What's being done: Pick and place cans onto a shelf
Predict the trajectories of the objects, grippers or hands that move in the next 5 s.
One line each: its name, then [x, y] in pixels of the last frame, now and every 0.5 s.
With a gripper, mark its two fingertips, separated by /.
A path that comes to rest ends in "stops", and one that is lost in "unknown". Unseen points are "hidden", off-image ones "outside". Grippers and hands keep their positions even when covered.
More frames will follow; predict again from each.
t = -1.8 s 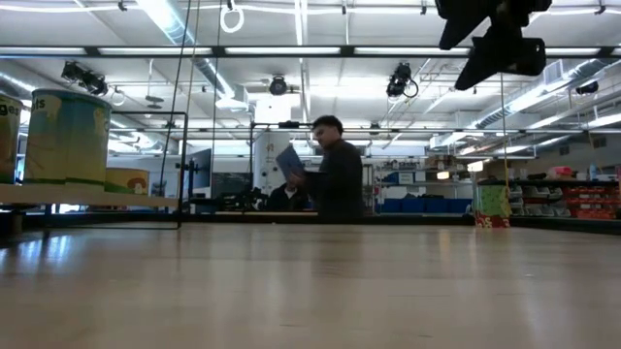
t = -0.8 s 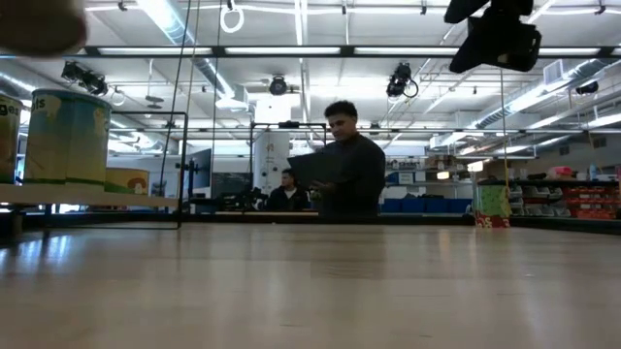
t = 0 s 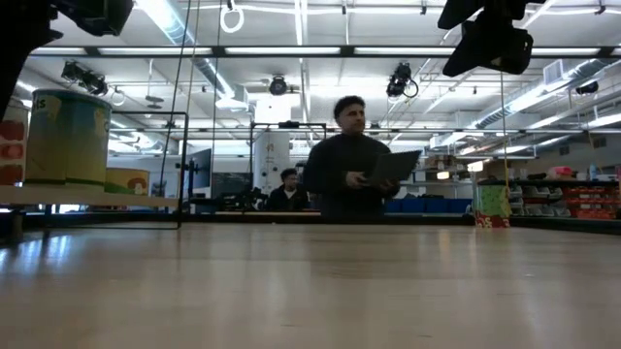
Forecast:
mixed fruit can: hidden hidden hidden hidden hidden hidden hidden [619, 200] [568, 193] [445, 173] [322, 152]
robot's left gripper: outside outside outside/[17, 66] outside outside outside outside outside outside outside outside
robot's right gripper: [442, 33]/[447, 75] [445, 31]/[449, 74] [447, 30]/[446, 73] outside/[430, 30] outside/[482, 32] [599, 92]/[605, 101] outside outside [583, 153]/[583, 153] [346, 68]/[346, 68] [315, 108]/[314, 108]

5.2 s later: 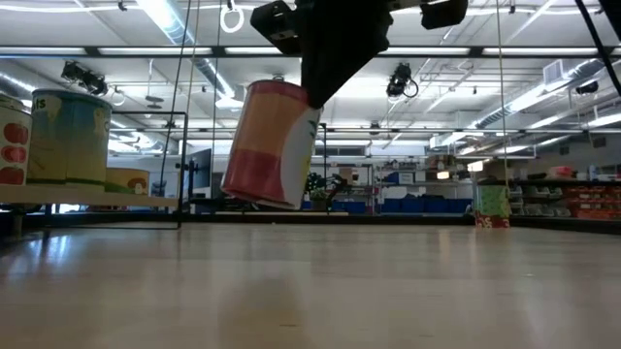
mixed fruit can: [273, 144] [257, 174] [252, 186] [246, 189] [246, 189] [246, 189] [249, 189] [255, 189] [262, 189] [130, 81] hidden
robot's left gripper: outside outside outside [185, 10]/outside outside [207, 4]/outside [189, 97]/[249, 77] [215, 141]/[244, 136] [238, 153]/[262, 146] [166, 40]/[168, 38] outside
robot's right gripper: [315, 106]/[314, 107] [308, 101]/[298, 103] [306, 92]/[285, 96] [398, 29]/[389, 41] outside outside outside outside outside outside outside

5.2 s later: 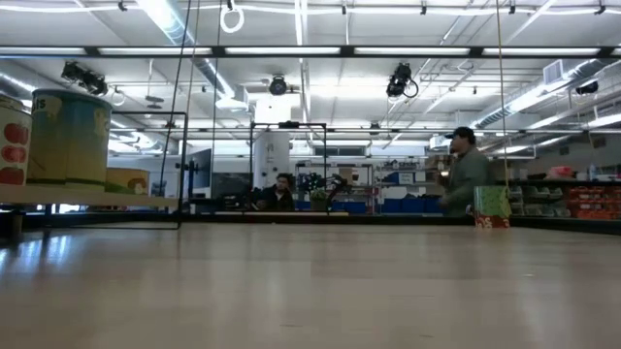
green and red spaghetti can: [492, 207] [492, 207] [492, 207] [492, 207] [492, 207] [492, 207] [492, 207] [490, 207] [488, 207] [409, 171] [356, 159]
robot's left gripper: outside outside outside outside outside outside outside [247, 3]/outside [247, 19]/[254, 7] outside outside
robot's right gripper: outside outside outside outside outside/[439, 7] [426, 95]/[437, 96] [468, 170]/[486, 167] [476, 188]/[492, 185] [479, 196]/[485, 195] [410, 157]/[410, 157] [364, 104]/[364, 105]

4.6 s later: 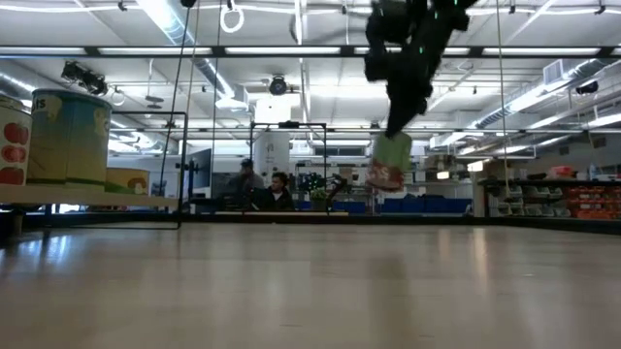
green and red spaghetti can: [389, 162] [347, 158] [318, 198] [318, 198] [318, 198] [329, 198] [319, 181] [235, 95] [95, 39] hidden hidden
robot's left gripper: outside outside [195, 11]/outside [231, 17]/outside [267, 168]/[263, 148] [313, 184]/[325, 188] [349, 183]/[367, 183] [280, 136]/[302, 124] [136, 48]/[172, 26] outside outside
robot's right gripper: [389, 138]/[389, 139] [355, 120]/[355, 120] [333, 149]/[326, 148] [437, 24]/[410, 40] [602, 56]/[542, 74] outside/[560, 79] outside/[586, 82] [605, 70]/[557, 86] [541, 82]/[506, 92] [525, 114]/[492, 122] [514, 121]/[483, 129]

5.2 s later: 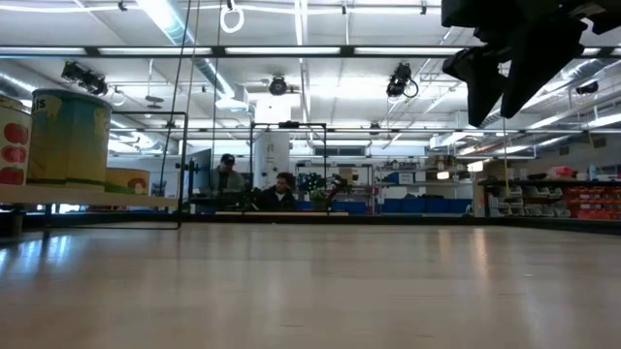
robot's left gripper: outside outside outside outside outside outside [201, 18]/outside [317, 14]/[321, 5] [255, 17]/[255, 16] outside outside
robot's right gripper: [506, 118]/[476, 126] [488, 109]/[462, 119] [488, 109]/[461, 119] [494, 108]/[467, 120] [526, 112]/[489, 125] [542, 56]/[503, 77] [429, 16]/[423, 29] outside outside outside outside

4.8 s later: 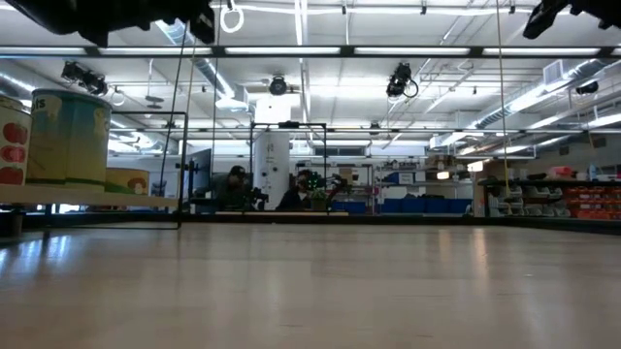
robot's left gripper: outside [166, 1]/outside outside [159, 0]/outside [136, 17]/[133, 15] [140, 22]/[137, 20] [143, 57]/[140, 55] [143, 69]/[140, 68] stops
robot's right gripper: outside outside/[501, 2] [500, 13]/[494, 21] outside/[508, 3] outside/[513, 1] [499, 26]/[493, 34] [493, 79]/[487, 84] stops

